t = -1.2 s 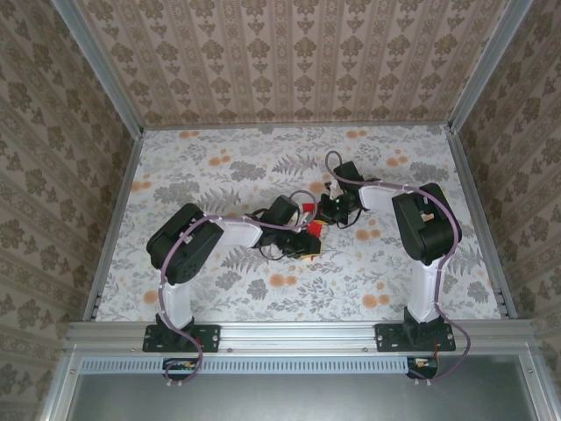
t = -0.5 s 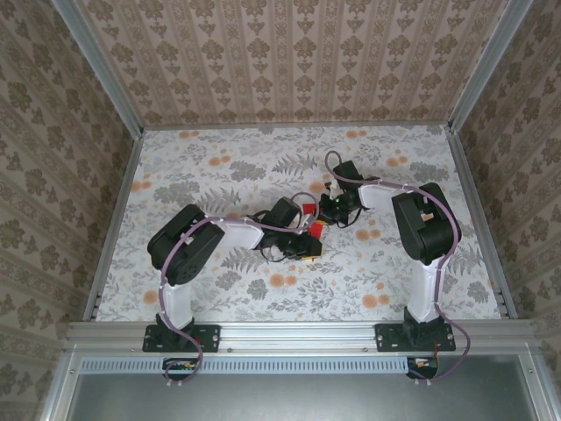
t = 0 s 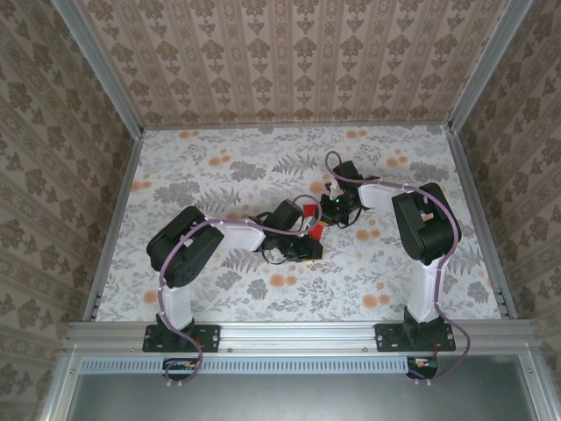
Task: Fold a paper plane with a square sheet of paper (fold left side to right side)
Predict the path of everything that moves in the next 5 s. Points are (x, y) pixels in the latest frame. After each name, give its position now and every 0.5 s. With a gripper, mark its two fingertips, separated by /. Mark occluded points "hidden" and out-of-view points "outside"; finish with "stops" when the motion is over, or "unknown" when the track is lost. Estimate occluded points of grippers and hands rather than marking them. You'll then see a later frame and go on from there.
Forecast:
robot's left gripper: (317, 259)/(322, 258) (315, 265)/(321, 264) (310, 246)/(316, 245) (314, 253)/(319, 252) (313, 249)/(322, 247) (279, 212)/(291, 209) (269, 215)/(282, 212) (260, 212)/(273, 209) (253, 211)/(270, 208) (239, 208)/(258, 203) (233, 208)/(253, 202)
robot's right gripper: (316, 221)/(316, 221) (316, 221)/(316, 221) (316, 221)/(316, 221) (315, 221)/(315, 221) (324, 198)/(328, 200) (321, 216)/(336, 221) (319, 230)/(320, 230) (322, 234)/(322, 234) (335, 230)/(345, 232) (317, 244)/(329, 244) (316, 238)/(316, 238)

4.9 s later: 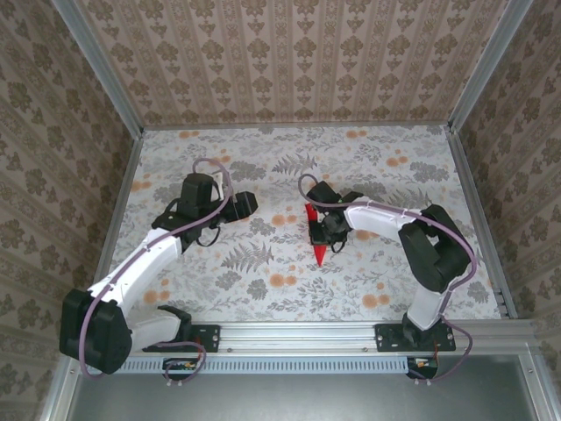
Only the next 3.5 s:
red paper plane: (317, 231) (315, 199) (323, 186) stops
robot's left gripper: (234, 207)/(254, 201) (226, 204)/(252, 200) (224, 207)/(250, 203) (223, 208)/(249, 203) (196, 198)/(223, 189) (162, 206)/(195, 201) (163, 212)/(194, 209) (173, 205)/(203, 205)
robot's right gripper: (317, 242)/(319, 242) (318, 196)/(318, 196) (323, 197)/(323, 197) (320, 198)/(327, 198) (343, 191)/(369, 190) (384, 212)/(416, 217) (377, 195)/(407, 195) (374, 195)/(403, 195)

